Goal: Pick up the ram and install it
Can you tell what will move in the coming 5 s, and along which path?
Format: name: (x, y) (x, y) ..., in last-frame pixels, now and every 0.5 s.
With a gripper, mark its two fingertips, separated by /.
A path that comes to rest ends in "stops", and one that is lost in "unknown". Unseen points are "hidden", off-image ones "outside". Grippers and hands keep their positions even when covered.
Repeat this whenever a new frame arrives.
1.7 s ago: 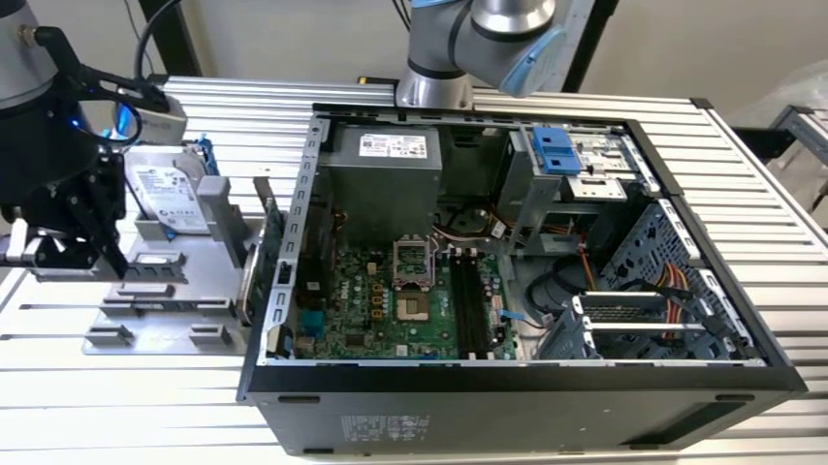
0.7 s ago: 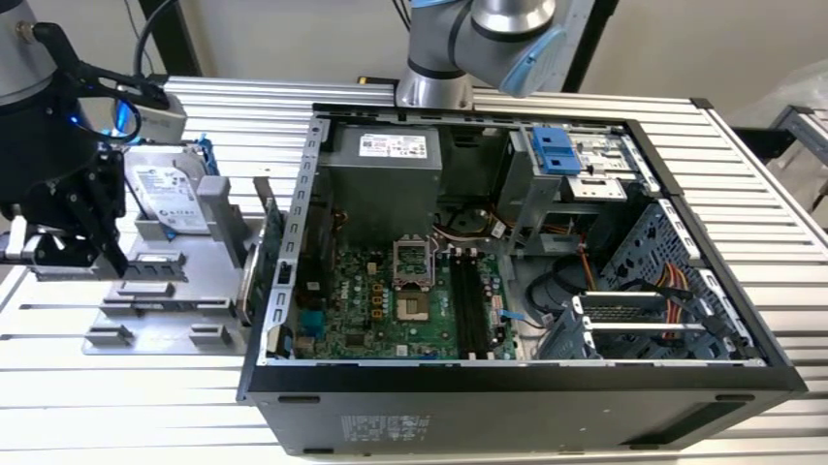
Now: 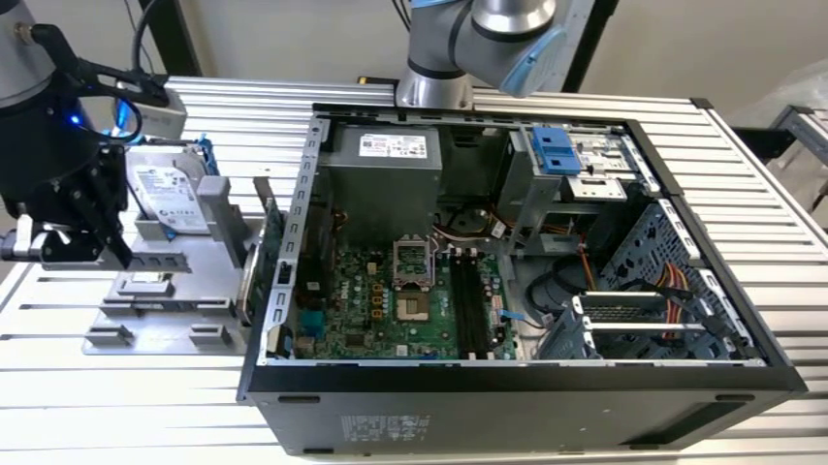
RAM stick: (115, 261) (114, 258) (113, 256) (112, 255) (110, 253) (109, 252) (106, 248) (103, 245) (99, 240) (96, 235) (94, 230)
gripper: (118, 264)/(118, 264) (118, 260)/(118, 260) (116, 257)/(116, 257) (116, 256)/(116, 256) (115, 255)/(115, 255) (114, 253)/(114, 253) (111, 250)/(111, 250) (108, 246)/(108, 246) (104, 241)/(104, 241) (100, 235)/(100, 235) (97, 230)/(97, 230)

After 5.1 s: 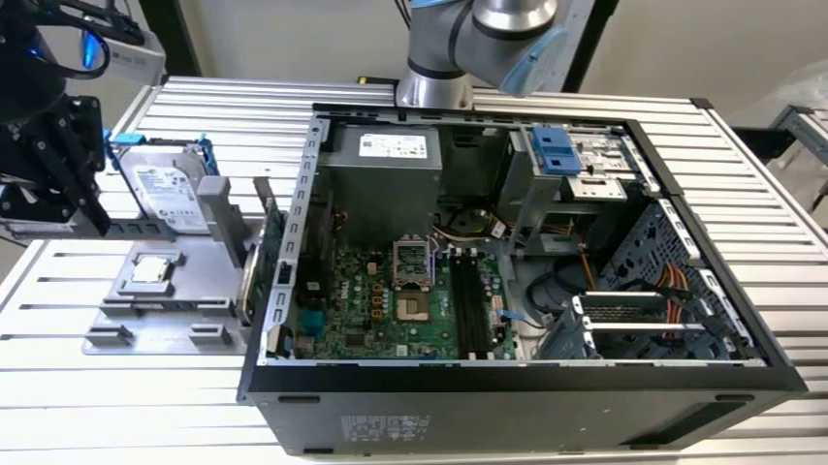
RAM stick: (93, 229) (89, 224) (86, 219) (81, 214) (79, 211) (78, 209) (78, 209) (85, 209) (93, 209) (100, 209) (109, 209)
gripper: (96, 229)/(96, 229) (93, 225)/(93, 225) (89, 219)/(89, 219) (85, 215)/(85, 215) (82, 210)/(82, 210) (81, 209)/(81, 209) (82, 209)/(82, 209) (88, 209)/(88, 209) (98, 209)/(98, 209) (107, 209)/(107, 209) (116, 209)/(116, 209)

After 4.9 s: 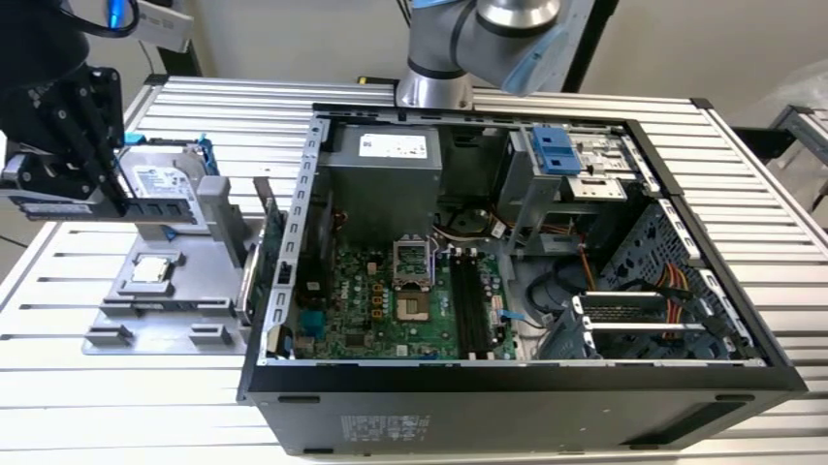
RAM stick: (107, 209) (117, 209) (126, 209) (137, 209) (147, 209) (157, 209) (167, 209) (177, 210) (186, 210) (196, 210) (206, 211)
gripper: (114, 209)/(114, 209) (124, 209)/(124, 209) (135, 210)/(135, 210) (146, 210)/(146, 210) (156, 210)/(156, 210) (166, 210)/(166, 210) (174, 210)/(174, 210) (183, 210)/(183, 210) (194, 210)/(194, 210) (205, 210)/(205, 210) (214, 211)/(214, 211)

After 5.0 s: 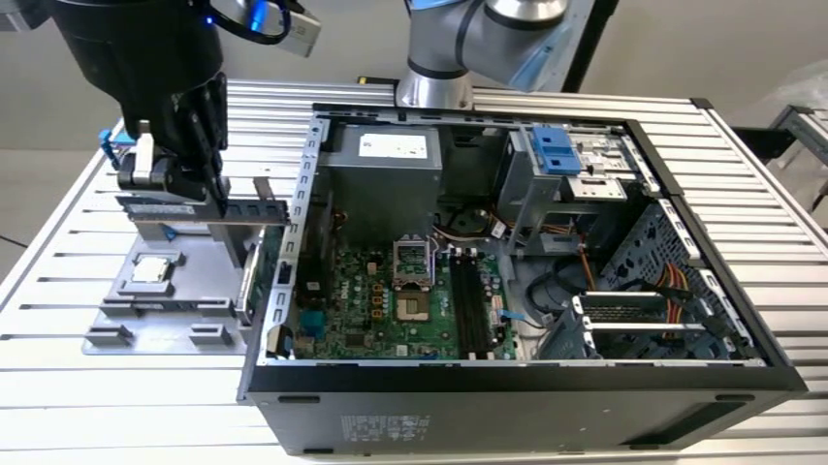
RAM stick: (206, 211) (216, 211) (226, 211) (237, 211) (247, 211) (257, 211) (267, 211) (276, 211) (287, 212) (298, 212) (309, 212)
gripper: (214, 211)/(214, 211) (226, 211)/(226, 211) (237, 211)/(237, 211) (248, 211)/(248, 211) (258, 211)/(258, 211) (268, 211)/(268, 211) (277, 211)/(277, 211) (286, 211)/(286, 211) (295, 212)/(295, 212) (306, 212)/(306, 212) (317, 212)/(317, 212)

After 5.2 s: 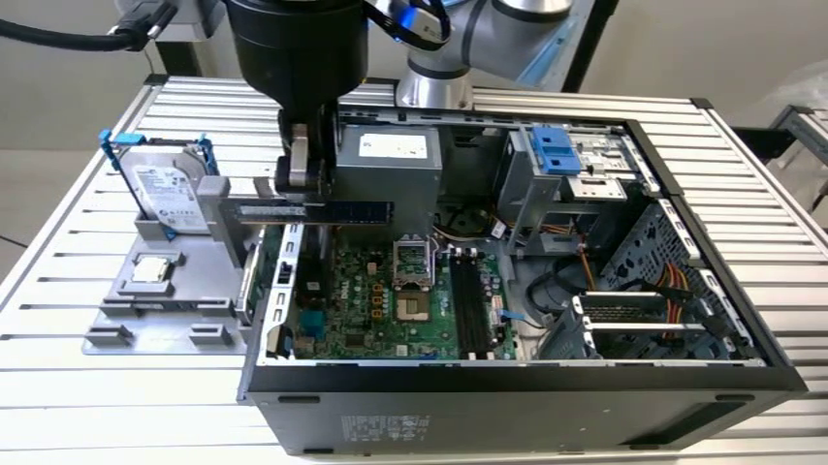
RAM stick: (313, 212) (323, 212) (335, 212) (347, 212) (358, 211) (370, 210) (384, 209) (397, 208) (409, 208) (421, 207) (432, 207)
gripper: (321, 212)/(321, 212) (333, 212)/(333, 212) (343, 212)/(343, 212) (355, 212)/(355, 212) (369, 212)/(369, 212) (378, 211)/(378, 211) (389, 209)/(389, 209) (405, 209)/(405, 209) (419, 210)/(419, 210) (428, 210)/(428, 210) (441, 210)/(441, 210)

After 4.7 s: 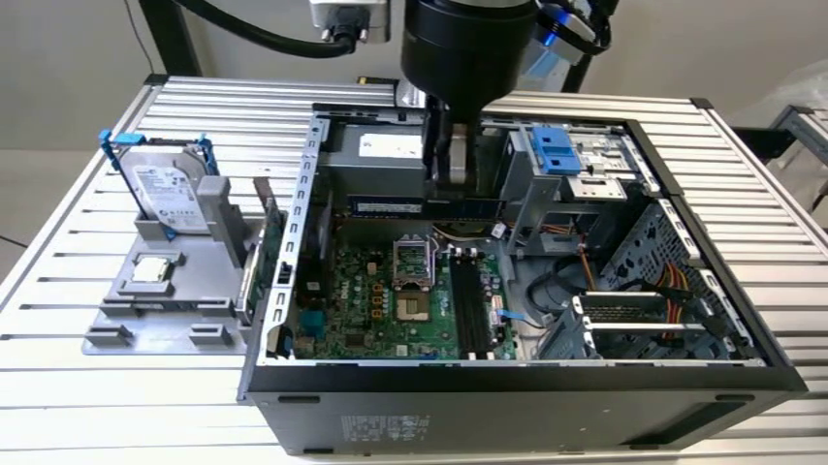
RAM stick: (426, 207) (437, 207) (448, 208) (458, 209) (468, 209) (476, 207) (483, 205) (490, 203) (501, 202) (511, 202) (517, 201)
gripper: (433, 210)/(433, 210) (445, 210)/(445, 210) (454, 210)/(454, 210) (465, 210)/(465, 210) (474, 210)/(474, 210) (483, 211)/(483, 211) (493, 210)/(493, 210) (496, 205)/(496, 205) (506, 203)/(506, 203) (519, 203)/(519, 203) (527, 203)/(527, 203)

